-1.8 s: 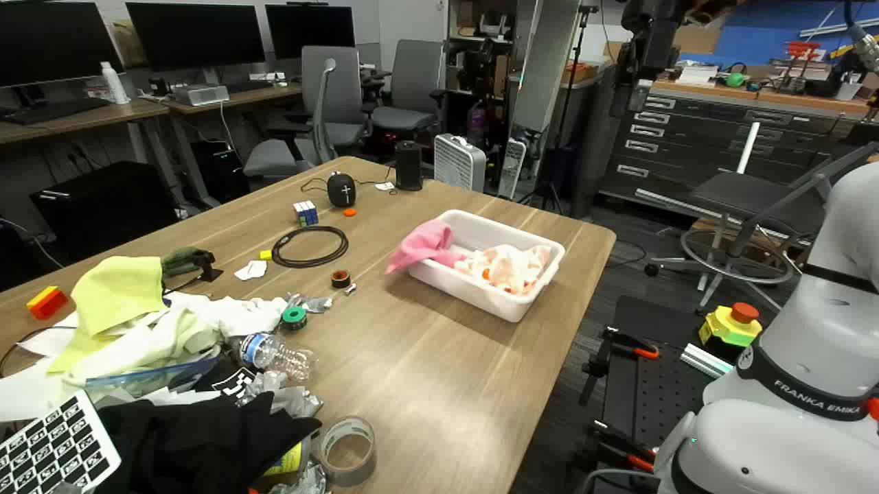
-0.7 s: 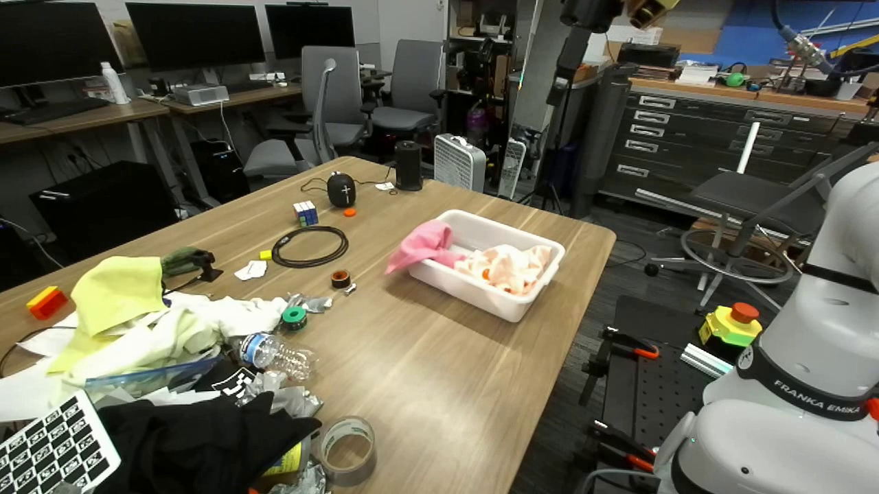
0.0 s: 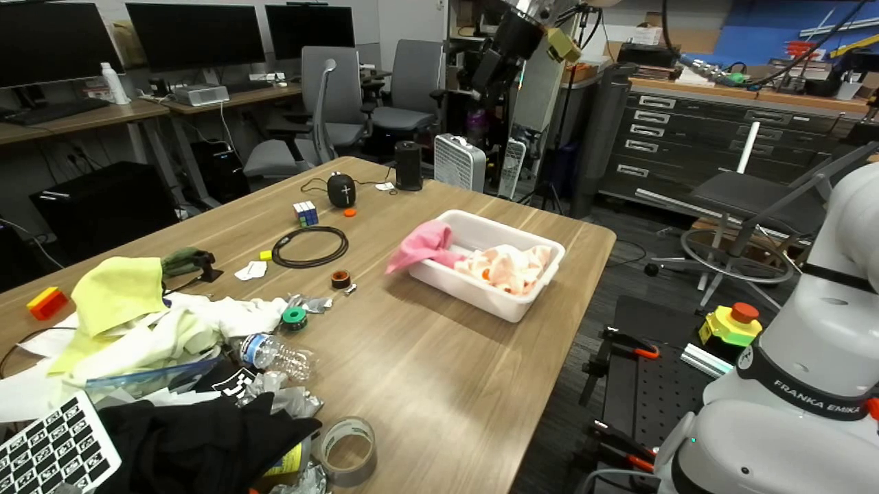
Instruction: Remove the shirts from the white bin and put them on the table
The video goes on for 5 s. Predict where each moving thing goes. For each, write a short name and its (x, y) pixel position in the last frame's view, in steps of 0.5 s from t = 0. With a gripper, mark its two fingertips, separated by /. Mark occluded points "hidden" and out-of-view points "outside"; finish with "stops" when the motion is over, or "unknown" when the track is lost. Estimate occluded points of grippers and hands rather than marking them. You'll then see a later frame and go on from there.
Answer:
gripper: (487, 109)/(472, 112) (484, 142)/(467, 147) (477, 181)/(459, 186) (476, 215)/(456, 221) (473, 235)/(451, 241) (471, 243)/(449, 249) (457, 239)/(435, 245) (454, 246)/(432, 253) (452, 251)/(431, 260) (452, 256)/(432, 266) (449, 263)/(433, 271)

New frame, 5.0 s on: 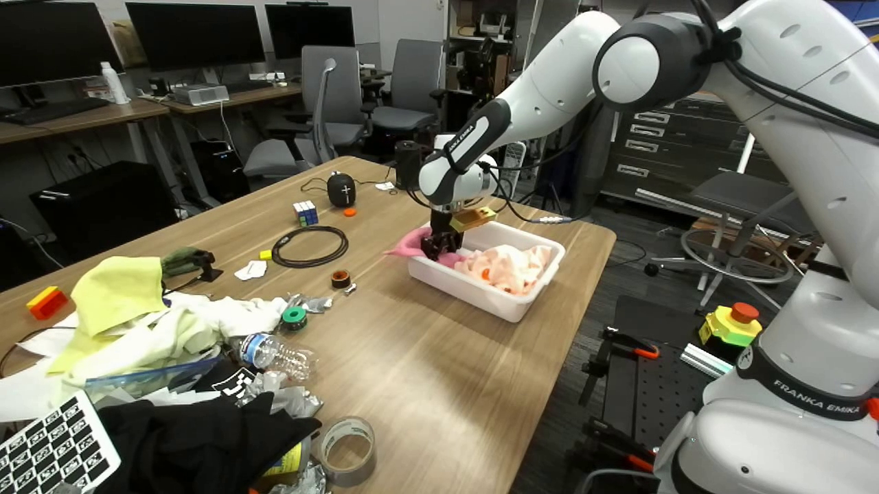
pink shirt: (430, 248) (434, 247) (438, 236) (441, 223) (438, 201) (416, 205) (398, 245) (393, 285) (389, 323) (386, 360) (386, 360)
gripper: (449, 263)/(433, 271) (441, 265)/(436, 268) (437, 248)/(435, 249) (437, 206)/(435, 206) (434, 173)/(432, 174) (411, 173)/(410, 175) (388, 212)/(386, 215) (397, 232)/(394, 248) (414, 209)/(406, 241) (454, 188)/(437, 209) (483, 202)/(461, 216)

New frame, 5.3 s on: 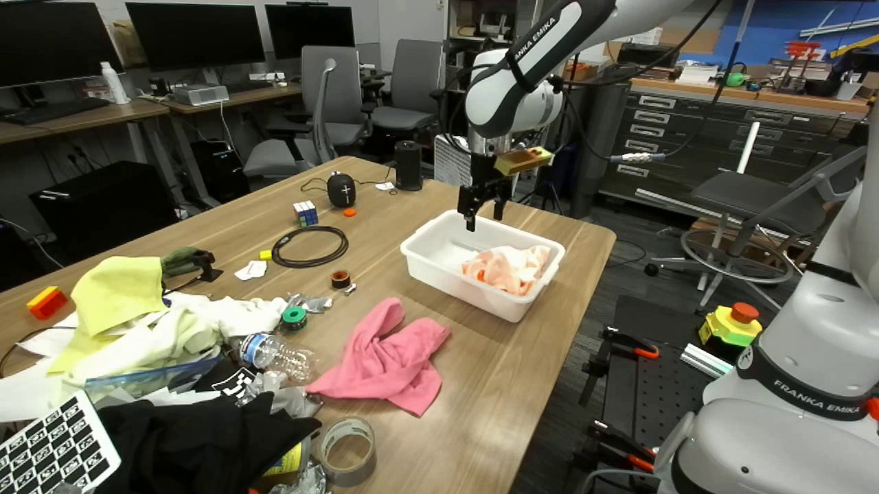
peach shirt with orange print: (505, 269) (505, 269) (505, 269) (505, 269) (505, 269) (505, 269) (499, 265) (469, 240) (437, 202) (423, 200) (402, 231)
gripper: (497, 219)/(472, 230) (508, 239)/(481, 249) (510, 252)/(482, 261) (514, 262)/(487, 272) (511, 269)/(491, 277) (499, 270)/(495, 271) (486, 251)/(485, 251) (461, 202)/(460, 202) (437, 150)/(436, 151) (416, 142)/(415, 143) (389, 167)/(388, 168)

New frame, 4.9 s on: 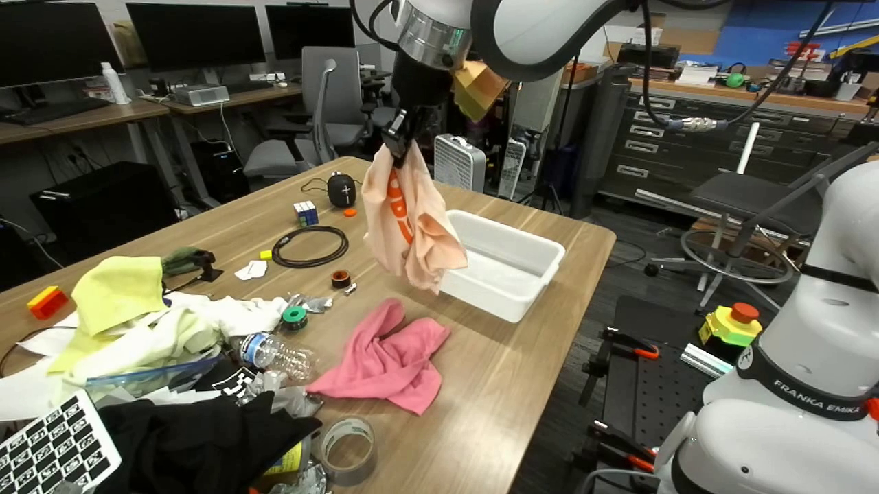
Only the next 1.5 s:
peach shirt with orange print: (408, 220) (386, 262) (391, 334) (391, 344)
gripper: (396, 161)/(395, 163) (381, 177)/(380, 178) (392, 169)/(384, 188) (445, 176)/(429, 198)

